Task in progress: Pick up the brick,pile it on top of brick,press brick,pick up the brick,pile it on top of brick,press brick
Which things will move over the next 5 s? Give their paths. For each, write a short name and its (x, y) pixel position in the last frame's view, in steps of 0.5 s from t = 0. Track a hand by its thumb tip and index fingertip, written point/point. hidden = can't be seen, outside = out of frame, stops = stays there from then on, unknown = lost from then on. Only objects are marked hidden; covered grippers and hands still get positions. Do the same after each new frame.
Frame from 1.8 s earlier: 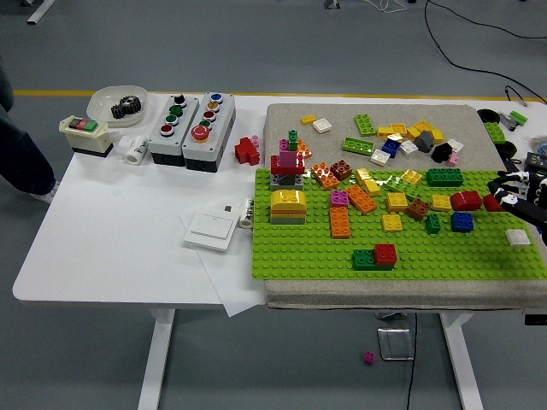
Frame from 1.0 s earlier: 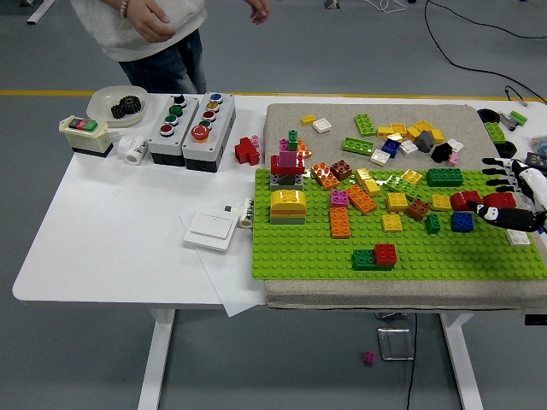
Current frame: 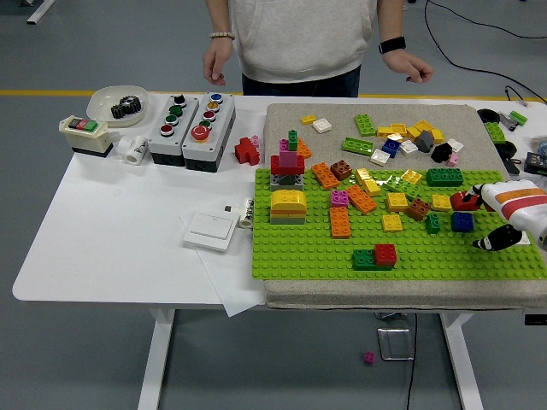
blue square brick: (462, 222) (462, 222) (462, 222) (462, 222) (462, 222) (462, 222) (462, 222) (461, 221) (460, 219) (460, 216) (460, 210)
five-fingered robot hand: (473, 243)/(464, 202) (469, 241)/(464, 203) (466, 237)/(465, 206) (464, 233)/(466, 210) (462, 232)/(464, 210) (460, 234)/(462, 210) (461, 235)/(463, 207) (460, 234)/(463, 208) (460, 232)/(462, 209) (461, 228)/(463, 208) (461, 221)/(464, 200)
human hand on the left: (215, 79)/(225, 84) (221, 92)/(210, 91) (224, 100)/(201, 95) stops
human hand on the right: (407, 79)/(416, 81) (403, 93)/(420, 95) (400, 101)/(422, 103) stops

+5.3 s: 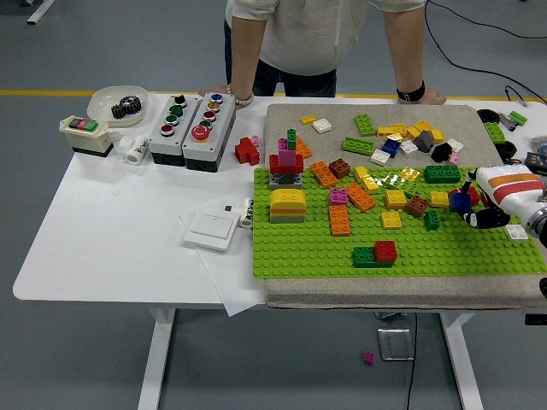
blue square brick: (460, 202) (426, 195) (390, 213) (360, 228) (355, 237) (353, 243) (356, 248) (360, 251) stops
five-fingered robot hand: (461, 214)/(462, 193) (426, 206)/(427, 185) (391, 223)/(391, 203) (361, 237)/(361, 218) (356, 247)/(356, 228) (354, 253)/(354, 234) (357, 258)/(358, 238) (361, 261)/(362, 241) stops

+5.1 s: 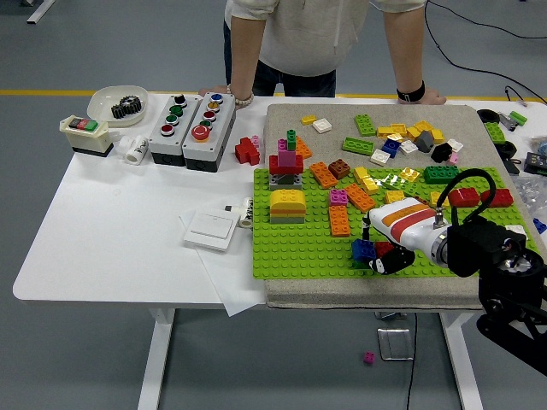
human hand on the right: (399, 101)/(422, 103) (399, 101)/(422, 103) (400, 100)/(422, 103) (371, 128)/(391, 141) (342, 156)/(360, 178) stops

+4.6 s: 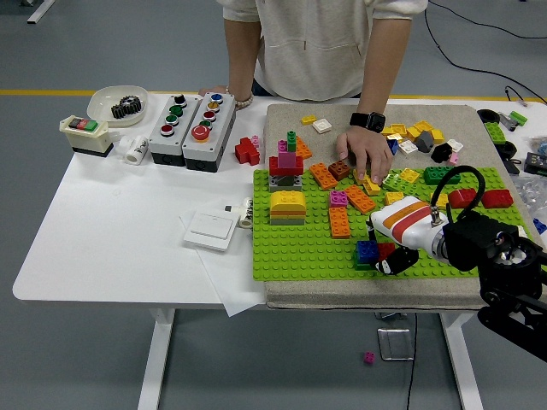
five-fingered robot hand: (371, 262)/(373, 242) (370, 263)/(372, 242) (371, 265)/(372, 244) (370, 276)/(373, 244) (368, 278)/(372, 241) (376, 247)/(379, 199) (371, 234)/(375, 195) (365, 233)/(368, 204) (353, 274)/(354, 249) (349, 289)/(350, 266) (356, 290)/(357, 270)

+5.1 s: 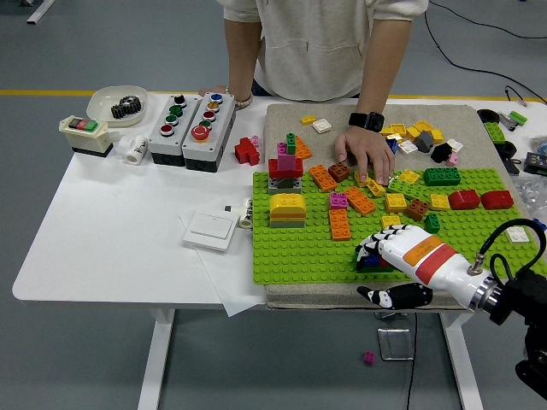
five-fingered robot hand: (357, 290)/(358, 271) (358, 291)/(359, 273) (358, 293)/(359, 276) (358, 294)/(359, 277) (359, 293)/(359, 278) (360, 281)/(361, 265) (361, 281)/(362, 261) (362, 285)/(362, 266) (362, 288)/(362, 269) (366, 274)/(365, 256) (396, 237)/(397, 207)
human hand on the right: (341, 161)/(362, 181) (341, 161)/(362, 181) (341, 161)/(362, 181) (341, 161)/(362, 181) (341, 161)/(362, 181) (341, 161)/(362, 181) (341, 161)/(362, 181) (341, 161)/(362, 182) (341, 161)/(363, 182) (351, 158)/(368, 174) (396, 175)/(415, 186)

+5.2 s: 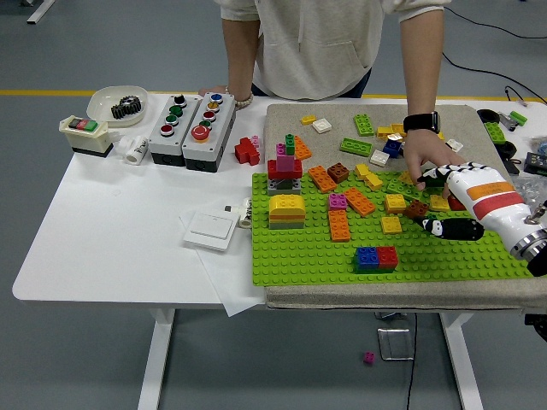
brown square brick: (416, 210) (430, 207) (451, 214) (464, 225) stops
small dark green brick: (432, 224) (435, 226) (440, 226) (430, 224) (408, 218) stops
black square brick: (441, 153) (441, 153) hidden hidden (441, 153) (441, 153) (440, 154) (439, 154) (438, 156) (436, 208) (434, 223)
five-fingered robot hand: (415, 220)/(418, 180) (435, 218)/(443, 175) (451, 220)/(461, 182) (460, 224)/(469, 188) (457, 233)/(465, 198) (459, 237)/(465, 204) (460, 237)/(465, 209) (462, 235)/(467, 212) stops
human hand on the right: (421, 189)/(444, 197) (420, 196)/(446, 204) (439, 205)/(465, 208) (433, 206)/(455, 214) (422, 182)/(438, 195) (438, 153)/(462, 160) (414, 140)/(450, 150) (427, 135)/(453, 145) (430, 149)/(447, 149) (424, 202)/(446, 201) (417, 214)/(442, 213)

